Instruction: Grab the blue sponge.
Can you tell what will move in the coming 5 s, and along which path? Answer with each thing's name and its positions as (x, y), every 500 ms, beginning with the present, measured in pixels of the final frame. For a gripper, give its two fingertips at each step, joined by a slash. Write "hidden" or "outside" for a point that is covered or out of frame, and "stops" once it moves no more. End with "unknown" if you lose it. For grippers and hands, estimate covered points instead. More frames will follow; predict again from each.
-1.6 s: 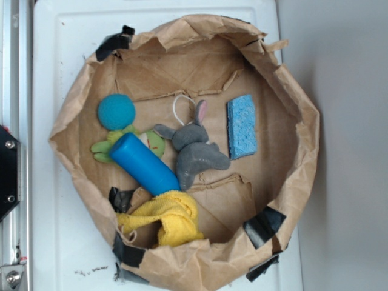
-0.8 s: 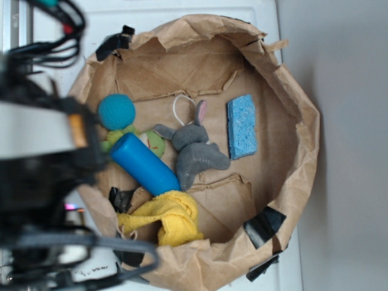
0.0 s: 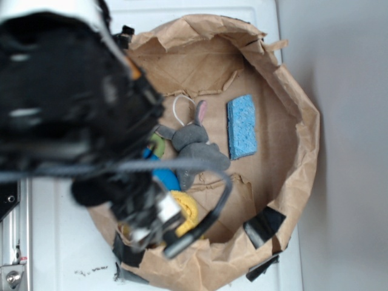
robot's right gripper: (125, 145)/(172, 212) (146, 142)/(206, 185) (151, 138)/(212, 179) (162, 136)/(222, 176) (183, 121)/(234, 155) (200, 121)/(248, 152) (220, 134)/(268, 165) (225, 134)/(273, 167) (230, 138)/(275, 172) (226, 149)/(270, 181) (226, 148)/(272, 176)

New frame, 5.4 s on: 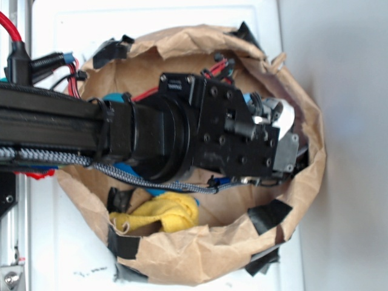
blue sponge: (242, 127) (242, 127) hidden hidden (240, 124) (238, 125) (237, 125) (229, 126) (200, 133) (184, 137) (190, 137)
gray plush bunny: hidden hidden (190, 145) (190, 145) (190, 145) (190, 145) (190, 145) (184, 147) (182, 160) (214, 170) (214, 162)
robot's right gripper: (224, 143)/(272, 166) (221, 141)/(270, 160) (215, 132)/(267, 139) (221, 132)/(273, 138) (219, 134)/(270, 143) (229, 137)/(265, 148) (229, 138)/(264, 148) (210, 139)/(242, 160) (171, 138)/(195, 176) (182, 140)/(202, 183) (186, 139)/(206, 182)

